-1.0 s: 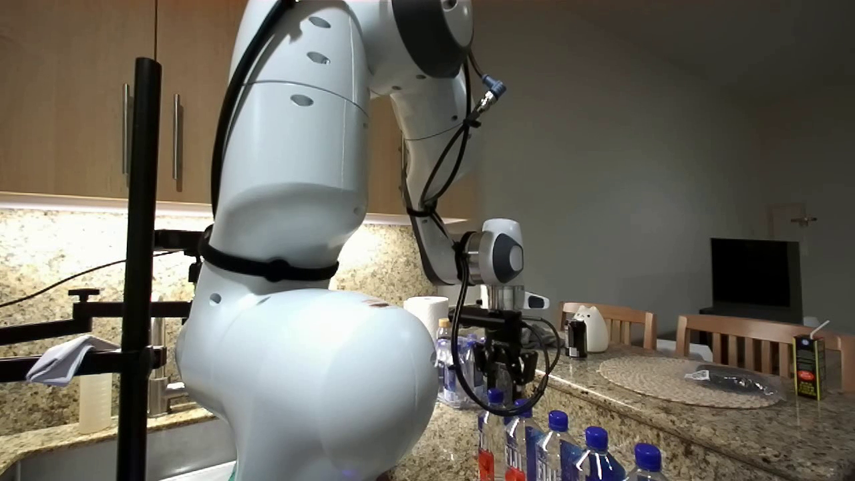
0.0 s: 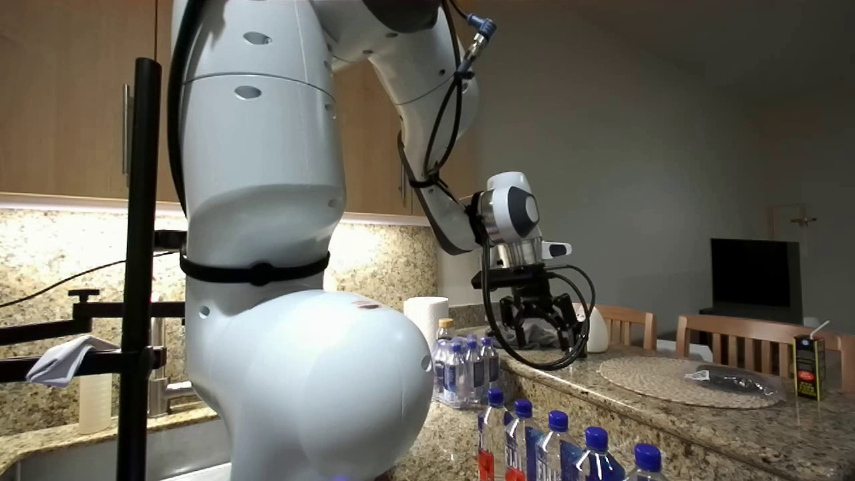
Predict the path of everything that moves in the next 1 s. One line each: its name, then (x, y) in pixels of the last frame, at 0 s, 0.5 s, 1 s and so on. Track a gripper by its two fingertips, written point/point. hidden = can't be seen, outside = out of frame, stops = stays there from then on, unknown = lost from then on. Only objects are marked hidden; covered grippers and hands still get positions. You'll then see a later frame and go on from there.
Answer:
gripper: (564, 350)/(525, 347) (581, 364)/(540, 359) (589, 373)/(551, 362)

